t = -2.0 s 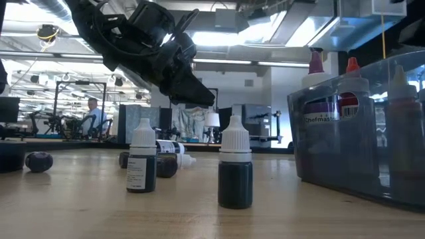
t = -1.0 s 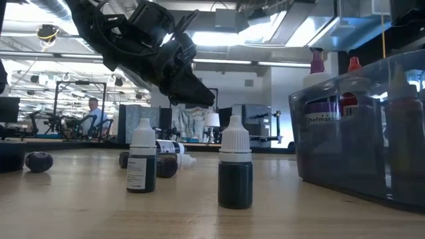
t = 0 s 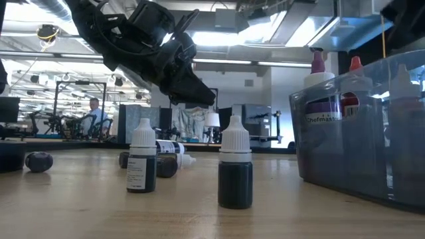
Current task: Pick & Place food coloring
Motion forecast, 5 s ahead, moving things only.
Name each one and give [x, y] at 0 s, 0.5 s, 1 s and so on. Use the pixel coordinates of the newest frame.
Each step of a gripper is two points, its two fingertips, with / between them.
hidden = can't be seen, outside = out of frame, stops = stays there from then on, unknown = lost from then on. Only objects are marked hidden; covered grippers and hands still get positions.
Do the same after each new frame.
black food coloring bottle: [163, 149] [163, 149] [163, 149] [163, 149] [162, 149] [156, 149] [145, 149] [133, 149] [128, 149] [121, 147] [124, 147]
robot's left gripper: [214, 103]/[215, 98] [212, 106]/[215, 100] [187, 127]/[194, 124] [185, 126]/[195, 121] [181, 146]/[191, 144] [168, 154]/[179, 154] [172, 155]/[176, 154] [174, 155]/[176, 155] [171, 156]/[173, 155] [159, 158]/[161, 157] [163, 157]/[164, 157]
robot's right gripper: [416, 26]/[394, 38] [385, 26]/[370, 36] [381, 36]/[366, 43] stops

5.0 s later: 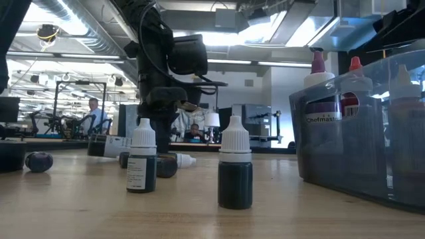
black food coloring bottle: [124, 147] [167, 141] [216, 132] [236, 127] [243, 131] [263, 143] [282, 154] [287, 156] stops
robot's left gripper: [163, 157]/[164, 157] [205, 136]/[206, 135] [249, 99]/[249, 98] [250, 98]/[251, 98] [259, 87]/[260, 86] [272, 67]/[272, 67] [272, 86]/[272, 86] [262, 101]/[263, 100] [235, 133]/[235, 134] [224, 142]/[224, 143] [199, 156]/[199, 156]
robot's right gripper: [383, 36]/[367, 43] [383, 37]/[367, 43] [383, 38]/[367, 44] [384, 39]/[368, 45] [384, 39]/[368, 45] [384, 39]/[368, 45] [384, 39]/[368, 45] [384, 39]/[368, 45] [352, 31]/[342, 39] [296, 56]/[284, 60] [303, 115]/[276, 110]

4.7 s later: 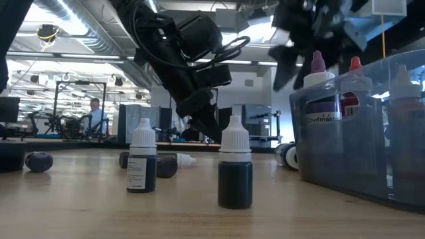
black food coloring bottle: [288, 156] [288, 156] [288, 156] [280, 157] [259, 156] [228, 155] [214, 155] [214, 155] [213, 155] [219, 156] [226, 156]
purple food coloring bottle: [322, 119] [322, 119] [322, 119] [322, 119] [322, 119] [322, 119] [322, 119] [322, 119] [322, 119] [333, 118] [347, 116]
red food coloring bottle: [360, 123] [360, 123] [360, 123] [359, 123] [359, 123] [359, 123] [359, 123] [359, 123] [359, 123] [367, 122] [378, 121]
robot's left gripper: [222, 143]/[223, 144] [199, 156]/[199, 156] [199, 156]/[199, 156] [200, 156]/[199, 156] [200, 155]/[200, 156] [201, 157]/[200, 157] [214, 157]/[213, 157] [212, 165]/[211, 166] [212, 166]/[211, 166] [212, 165]/[211, 166] [215, 164]/[214, 165]
robot's right gripper: [294, 86]/[276, 87] [304, 128]/[273, 119] [305, 163]/[272, 154] [302, 163]/[287, 160] [292, 158]/[288, 157] [274, 153]/[256, 145] [254, 142]/[227, 127] [264, 148]/[230, 133] [244, 153]/[215, 137] [246, 158]/[219, 144] [249, 159]/[223, 148]

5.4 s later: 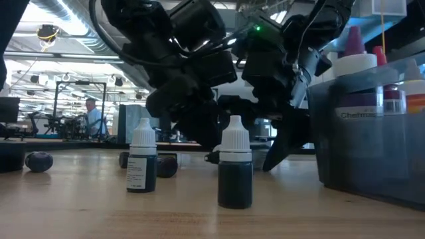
black food coloring bottle: [232, 156] [240, 124] [248, 91] [270, 56] [289, 39] [291, 36] [286, 35] [280, 34] [280, 28] [276, 22] [269, 18]
robot's left gripper: [227, 157]/[227, 157] [211, 166]/[210, 166] [204, 151]/[204, 151] [214, 118]/[214, 118] [237, 63]/[237, 62] [249, 28]/[249, 25] [269, 37]/[271, 29] [266, 31]/[270, 24] [266, 28]/[270, 20] [266, 28]/[270, 19] [265, 31]/[271, 16]
robot's right gripper: [267, 168]/[237, 159] [261, 166]/[239, 160] [255, 122]/[241, 120] [276, 59]/[271, 62] [293, 43]/[290, 48] [290, 42]/[288, 46] [278, 40]/[276, 45] [279, 38]/[276, 43] [279, 32]/[276, 37] [275, 25]/[272, 31] [269, 20]/[267, 25]

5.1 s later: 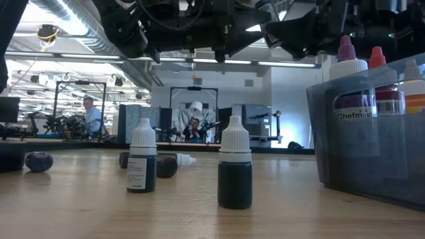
black food coloring bottle: [268, 17] [254, 18] [253, 19] [254, 38] [251, 66] [249, 72] [249, 72] [248, 74] [248, 76] [248, 76] [275, 60]
robot's left gripper: [265, 32]/[271, 15] [267, 20]/[271, 7] [267, 17]/[270, 9] [269, 34]/[272, 26] [267, 69]/[269, 62] [265, 76]/[267, 69] [266, 75]/[268, 68] [266, 77]/[267, 71] [265, 80]/[266, 74] stops
robot's right gripper: [264, 22]/[262, 27] [250, 21]/[249, 26] [250, 20]/[249, 26] [260, 35]/[254, 51] [290, 23]/[280, 42] [267, 40]/[257, 51] [254, 38]/[240, 50] [254, 47]/[242, 59] [251, 46]/[241, 57] [250, 48]/[244, 55] [257, 45]/[251, 51]

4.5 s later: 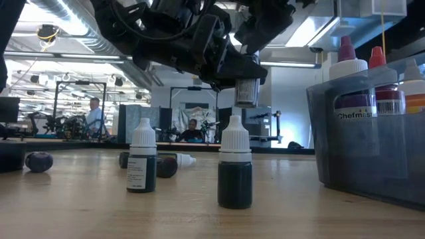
black food coloring bottle: [248, 76] [275, 60] [303, 44] [375, 15] [395, 45] [395, 60] [396, 76] [395, 92] [394, 110] [394, 120] [394, 120]
purple food coloring bottle: [354, 118] [354, 118] [354, 118] [354, 118] [354, 118] [350, 117] [346, 117] stops
red food coloring bottle: [385, 119] [385, 119] [385, 119] [385, 119] [385, 119] [380, 119] [375, 119] [372, 119] stops
robot's left gripper: [265, 79]/[267, 74] [265, 80]/[267, 74] [248, 88]/[249, 82] [245, 92]/[247, 85] [245, 90]/[248, 82] [245, 90]/[248, 82] [245, 90]/[248, 83] [245, 90]/[248, 83] [245, 90]/[248, 83] [242, 98]/[245, 88] [241, 99]/[245, 89]
robot's right gripper: [250, 48]/[244, 55] [257, 45]/[251, 51] [303, 20]/[298, 28] outside [398, 11]/[383, 25] [399, 24]/[384, 37] [397, 26]/[382, 39] [399, 65]/[379, 74] [393, 57]/[369, 67] [364, 18]/[348, 22] [342, 22]/[337, 22]

